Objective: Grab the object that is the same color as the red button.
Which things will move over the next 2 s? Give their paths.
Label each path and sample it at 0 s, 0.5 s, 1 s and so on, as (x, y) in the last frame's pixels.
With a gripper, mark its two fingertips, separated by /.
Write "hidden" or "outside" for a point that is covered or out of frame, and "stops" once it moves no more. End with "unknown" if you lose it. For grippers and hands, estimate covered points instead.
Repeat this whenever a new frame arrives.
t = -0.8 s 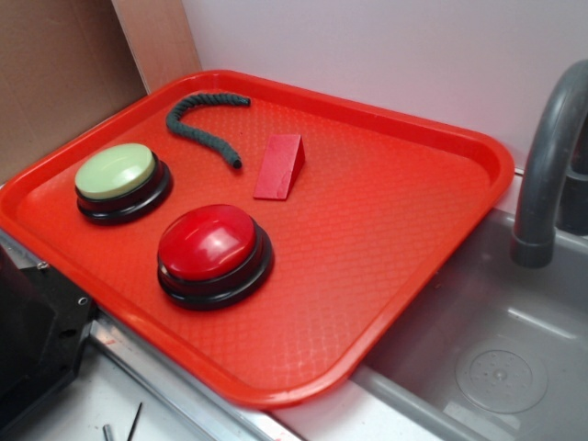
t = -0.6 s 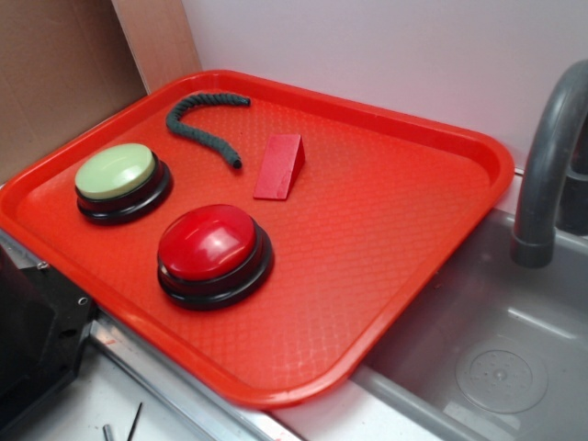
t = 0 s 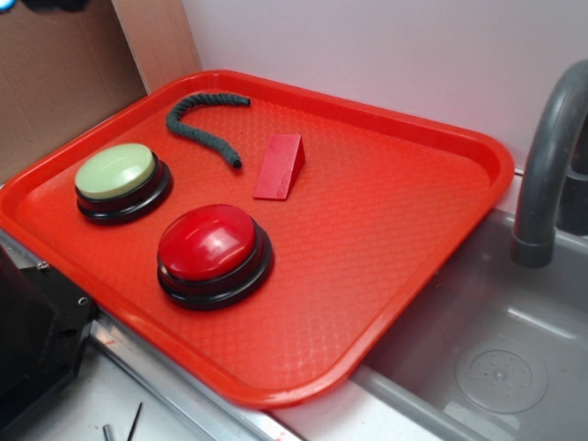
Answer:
robot's right gripper: (6, 17)/(68, 17) (124, 69)/(198, 58) (224, 129)/(290, 117) (258, 161)/(321, 152) (268, 168)/(317, 162)

